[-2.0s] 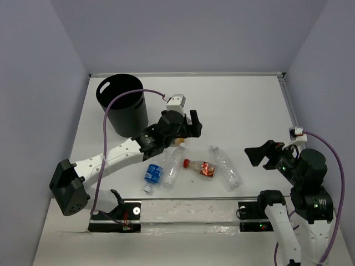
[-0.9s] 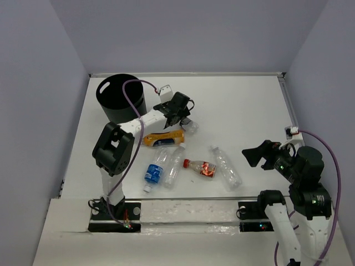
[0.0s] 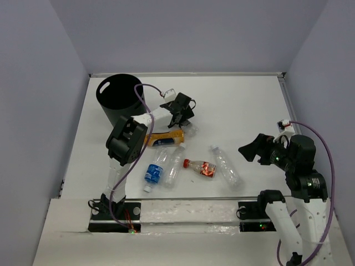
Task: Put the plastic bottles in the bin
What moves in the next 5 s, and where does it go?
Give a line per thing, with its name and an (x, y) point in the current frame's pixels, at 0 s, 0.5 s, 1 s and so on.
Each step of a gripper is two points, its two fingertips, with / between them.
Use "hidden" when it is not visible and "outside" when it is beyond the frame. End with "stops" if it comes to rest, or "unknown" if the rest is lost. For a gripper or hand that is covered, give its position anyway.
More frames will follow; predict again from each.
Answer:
small clear bottle: (186, 124) (188, 118) (171, 98) (123, 66) hidden hidden hidden hidden hidden hidden hidden
clear bottle with blue-topped cap: (227, 167) (227, 167) (227, 167) (227, 167) (227, 166) (228, 165) (224, 132) (162, 83) (122, 63) (126, 104) (126, 105)
robot's left gripper: (174, 123)/(189, 116) (180, 115)/(189, 111) (181, 86)/(191, 82) (107, 56)/(117, 48) (98, 87)/(108, 80) (97, 89)/(115, 79) (117, 84)/(135, 78) (129, 137)/(145, 133) (138, 160)/(155, 157) (140, 163)/(157, 160) (147, 163)/(164, 162)
robot's right gripper: (239, 148)/(253, 150) (233, 147)/(247, 151) (220, 153)/(236, 156) (217, 158)/(234, 159) (216, 154)/(232, 154) (221, 153)/(230, 153) (223, 122)/(234, 122) (152, 62)/(162, 61) (120, 50)/(130, 48) (125, 81)/(141, 76) (175, 138)/(186, 133)

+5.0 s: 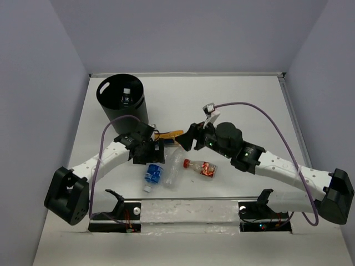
blue-label bottle: (156, 169) (154, 169) (150, 133) (130, 86) (120, 78) hidden (115, 104) stops
clear bottle with white cap: (174, 166) (174, 166) (174, 166) (174, 166) (176, 167) (176, 162) (176, 150) (142, 93) (131, 83) (125, 88) (123, 94)
robot's left gripper: (147, 163)/(164, 162) (152, 162)/(162, 162) (148, 131)/(160, 130) (124, 71)/(138, 66) (103, 65)/(116, 58) (100, 77)/(119, 67) (107, 85)/(127, 77) (104, 125)/(122, 117) (122, 141)/(137, 132) (131, 146)/(144, 137) (141, 149)/(153, 139)
robot's right gripper: (175, 138)/(186, 133) (177, 163)/(190, 160) (168, 154)/(183, 154) (170, 155)/(186, 154) (170, 156)/(182, 155) (170, 151)/(183, 150) (167, 136)/(181, 134) (133, 75)/(149, 71) (119, 57)/(133, 50) (115, 77)/(129, 66) (160, 92)/(167, 87)

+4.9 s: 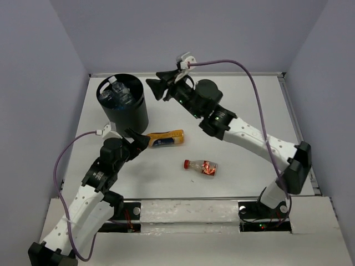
orange bottle: (163, 139) (163, 139) (163, 139) (163, 138) (163, 138) (163, 140) (153, 108) (110, 67) (114, 79) (120, 84) (118, 82)
red-capped bottle: (201, 167) (201, 167) (201, 167) (201, 167) (200, 169) (203, 166) (211, 160) (209, 160) (208, 159) (206, 158) (201, 156)
robot's left gripper: (137, 147)/(149, 138) (150, 149)/(159, 136) (150, 148)/(158, 133) (149, 147)/(156, 132) (149, 142)/(154, 131) (147, 146)/(153, 135) (131, 103)/(141, 93) (85, 67)/(101, 56) (99, 76)/(115, 70) (111, 80)/(126, 76) (105, 78)/(120, 73)
robot's right gripper: (146, 79)/(155, 73) (190, 154)/(204, 146) (193, 168)/(208, 159) (188, 169)/(201, 157) (192, 173)/(199, 166) (194, 168)/(202, 161) (202, 159)/(210, 152) (200, 158)/(208, 152) (199, 157)/(207, 151) (198, 155)/(206, 150) (192, 153)/(200, 148)

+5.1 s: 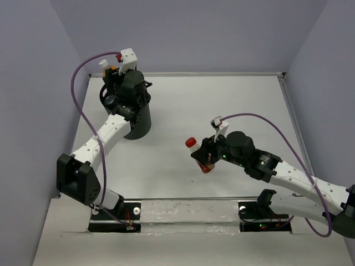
orange bottle: (116, 81) (119, 87) (121, 92) (120, 95) hidden (121, 95) stops
red-capped bottle: (200, 156) (200, 152) (200, 151) (201, 149) (195, 140) (190, 136) (188, 134) (165, 109) (130, 86) (126, 91) (126, 96)
robot's left gripper: (104, 77)/(119, 72) (106, 83)/(120, 79) (109, 88)/(122, 84) (106, 88)/(123, 81) (105, 85)/(126, 77) (108, 83)/(130, 74) (96, 69)/(117, 56) (103, 92)/(123, 83) (82, 103)/(99, 97) (96, 106)/(113, 101) (99, 104)/(116, 98)
robot's right gripper: (192, 153)/(200, 148) (191, 148)/(199, 143) (192, 148)/(200, 143) (193, 146)/(201, 141) (188, 137)/(196, 131) (182, 133)/(191, 127) (180, 134)/(188, 127) (158, 108)/(167, 100) (117, 77)/(127, 70) (116, 88)/(125, 82) (117, 95)/(130, 86)

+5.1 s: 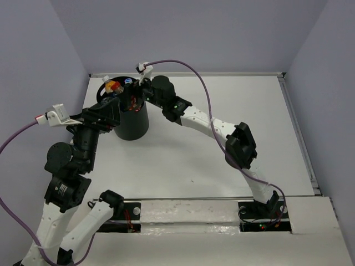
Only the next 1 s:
robot's left gripper: (100, 102)/(118, 96) (100, 100)/(119, 94) (121, 109)/(138, 107)
robot's right gripper: (116, 96)/(130, 86) (141, 102)/(154, 91) (197, 144)/(208, 131)

